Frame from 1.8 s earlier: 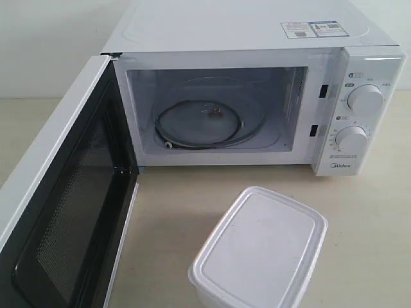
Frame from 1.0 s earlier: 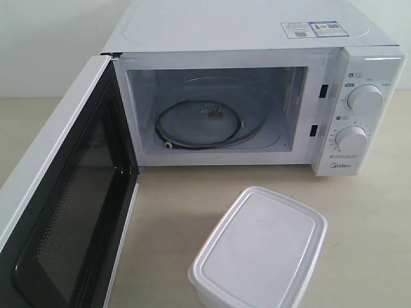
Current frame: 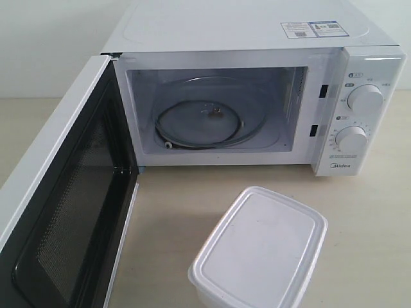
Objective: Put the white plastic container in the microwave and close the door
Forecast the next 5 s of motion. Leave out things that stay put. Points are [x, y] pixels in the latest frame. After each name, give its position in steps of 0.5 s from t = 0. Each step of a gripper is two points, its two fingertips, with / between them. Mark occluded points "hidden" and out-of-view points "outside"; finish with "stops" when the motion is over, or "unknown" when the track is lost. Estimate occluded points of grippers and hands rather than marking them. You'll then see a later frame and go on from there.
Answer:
white plastic container: [258, 253] [258, 253] [258, 253] [258, 253] [258, 253] [247, 255] [242, 252] [245, 246] [249, 237] [259, 230] [289, 219]
robot's right gripper: outside outside [311, 166]/[311, 166] [315, 262]/[315, 262] [296, 263]/[330, 283] [281, 261]/[308, 282] [285, 264]/[291, 269] [293, 249]/[299, 253] [305, 229]/[310, 231] [318, 241]/[323, 243] [348, 230]/[353, 233]

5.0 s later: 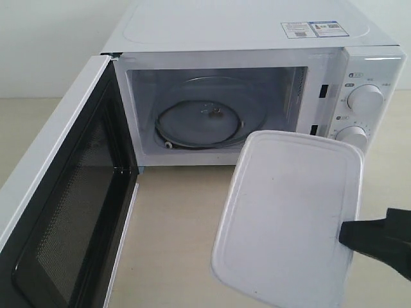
white plastic container: [289, 219] [307, 193] [253, 219] [243, 209] [234, 199] [220, 190] [213, 157] [209, 127] [209, 111] [208, 106] [206, 106]
robot's right gripper: [348, 230]/[353, 233] [362, 202]/[367, 206] [316, 226]/[322, 228] [296, 201]/[301, 204] [281, 209]/[284, 213] [254, 208]/[257, 213] [227, 188]/[230, 193] [233, 132]/[235, 137] [210, 123]/[212, 128] [215, 112]/[217, 117] [213, 113]/[215, 118]

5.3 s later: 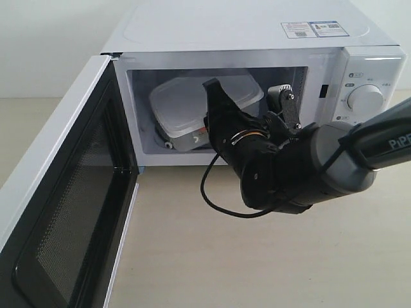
robot's right gripper: [211, 111]/[216, 121] [201, 115]/[211, 135] [165, 169]/[185, 161] [205, 142]/[206, 142] [203, 134]/[203, 134] [203, 116]/[203, 116] [207, 138]/[207, 138] [220, 181]/[220, 181] outside outside [230, 307]/[230, 307]

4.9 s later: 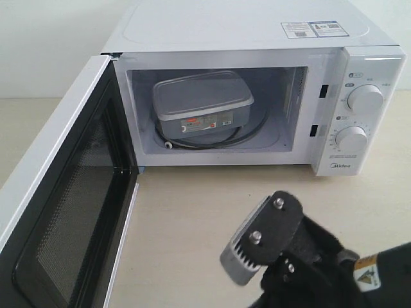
robot's right gripper: outside [385, 97]/[386, 97] outside outside outside outside outside outside stops

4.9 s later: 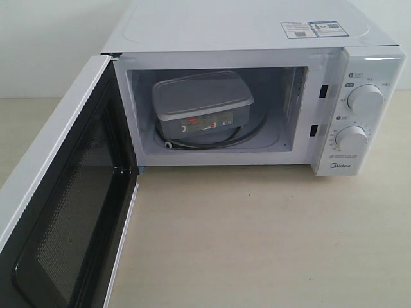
microwave door: [71, 199] [71, 199] [71, 199] [101, 183] [152, 157] [203, 131] [223, 120] stops
robot's left gripper: outside outside outside [83, 158]/[83, 160] [140, 128]/[141, 130] [144, 82]/[145, 83] outside outside stops

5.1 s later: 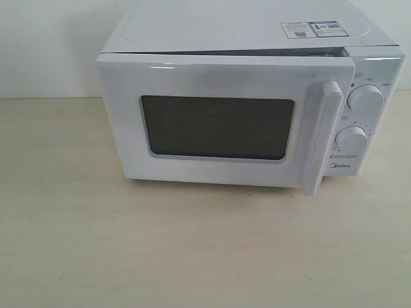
robot's right gripper: outside [367, 92]/[368, 93] [259, 126]/[260, 126] [274, 120]/[275, 120] [298, 85]/[298, 85] [302, 87]/[302, 87] [304, 85]/[304, 85] [295, 76]/[295, 76] [301, 73]/[301, 73] [330, 79]/[331, 79] [341, 72]/[341, 73]

